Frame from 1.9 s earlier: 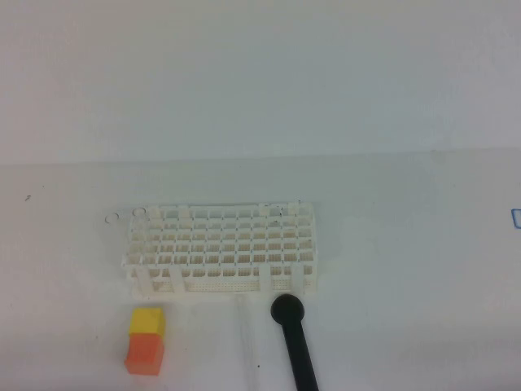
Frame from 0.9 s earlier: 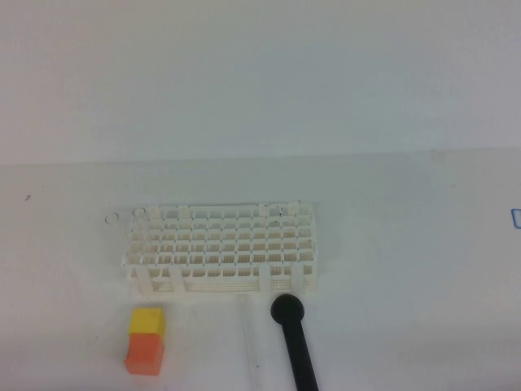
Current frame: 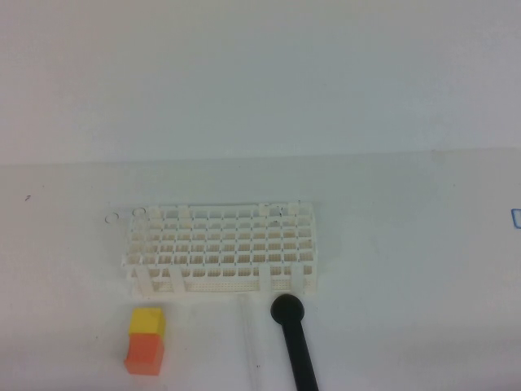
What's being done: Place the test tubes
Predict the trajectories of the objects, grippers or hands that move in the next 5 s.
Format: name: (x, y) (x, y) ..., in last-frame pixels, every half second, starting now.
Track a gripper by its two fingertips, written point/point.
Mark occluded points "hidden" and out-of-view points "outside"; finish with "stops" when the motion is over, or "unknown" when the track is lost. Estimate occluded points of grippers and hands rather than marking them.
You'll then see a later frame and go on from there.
left gripper: outside outside outside outside outside outside (108, 297)/(118, 309) (176, 321)/(196, 332) (225, 345)/(254, 353) (237, 361)/(269, 365) (237, 367)/(267, 371)

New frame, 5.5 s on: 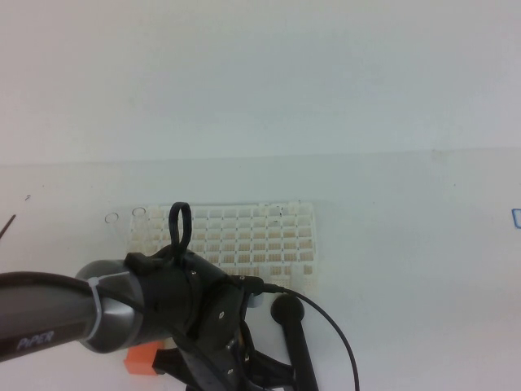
clear glass test tube: (249, 346) (249, 346) (252, 346) (245, 345) (221, 279) (63, 99) (93, 178) (161, 187) (160, 185) (159, 182) (158, 179)
left gripper: (236, 373)/(265, 376) (240, 376)/(256, 379) (243, 377)/(256, 379) (236, 375)/(249, 377) (208, 310)/(225, 314) (84, 188)/(113, 200) (137, 253)/(164, 275) (182, 260)/(207, 279) (183, 258)/(207, 278) (183, 256)/(208, 277) (183, 253)/(208, 275)
right gripper: outside outside outside outside outside outside (475, 288)/(479, 215) (190, 233)/(216, 161) (157, 195)/(179, 139) (124, 158)/(143, 117) (90, 121)/(107, 95)

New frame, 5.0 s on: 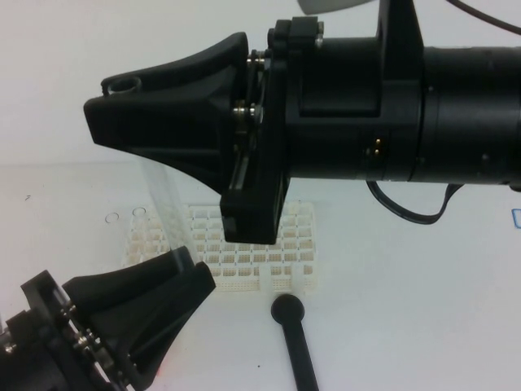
clear glass test tube: (158, 179) (182, 143) (197, 119) (198, 118) (227, 90) (183, 142) (174, 175) (174, 204) (169, 194) (164, 211) (162, 226)
left gripper: (183, 253)/(208, 275) (91, 284)/(109, 302) (37, 321)/(52, 337) (50, 356)/(66, 374) stops
right gripper: (90, 121)/(107, 95) (121, 75)/(140, 53) (141, 46)/(161, 27) (140, 47)/(160, 27) (173, 20)/(195, 0) (142, 81)/(164, 69) (140, 122)/(160, 112) (145, 156)/(163, 149) (138, 144)/(156, 137) (134, 167)/(152, 160) (134, 189)/(150, 180)

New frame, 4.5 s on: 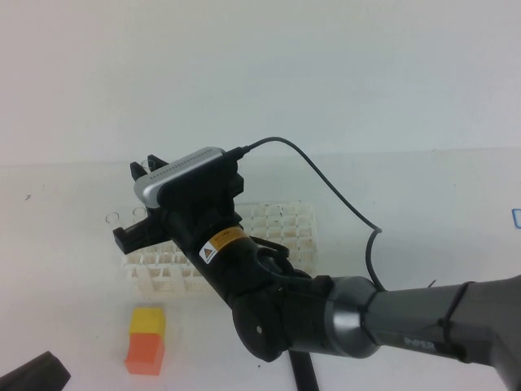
clear glass test tube: (164, 211) (162, 226) (160, 226) (160, 226) (165, 223) (170, 221) (179, 217) (180, 216) (179, 217) (182, 221) (186, 228)
white test tube rack: (221, 248) (220, 248) (219, 247) (219, 246) (221, 245) (225, 243) (233, 239) (237, 237) (237, 237) (239, 236) (241, 235)
right gripper: (134, 167)/(152, 160) (134, 189)/(150, 180) (132, 190)/(148, 182) (132, 189)/(148, 181) (139, 185)/(156, 178) (145, 182)/(162, 176) (156, 176)/(174, 171) (157, 177)/(174, 171) (157, 177)/(174, 172) (161, 184)/(178, 178) (167, 194)/(184, 189)

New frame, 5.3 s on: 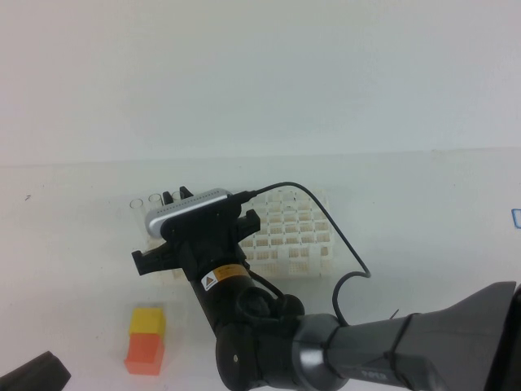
clear glass test tube: (186, 229) (183, 230) (183, 230) (180, 232) (176, 239) (174, 241) (174, 241) hidden hidden hidden (174, 241)
white test tube rack: (241, 235) (240, 235) (240, 235) (231, 235) (229, 239) stops
right gripper: (167, 195)/(183, 190) (163, 196)/(179, 191) (163, 196)/(179, 191) (162, 228)/(190, 218) (151, 196)/(183, 187) (149, 168)/(179, 154) (161, 188)/(191, 171) (155, 210)/(185, 193) (139, 196)/(167, 174) outside outside

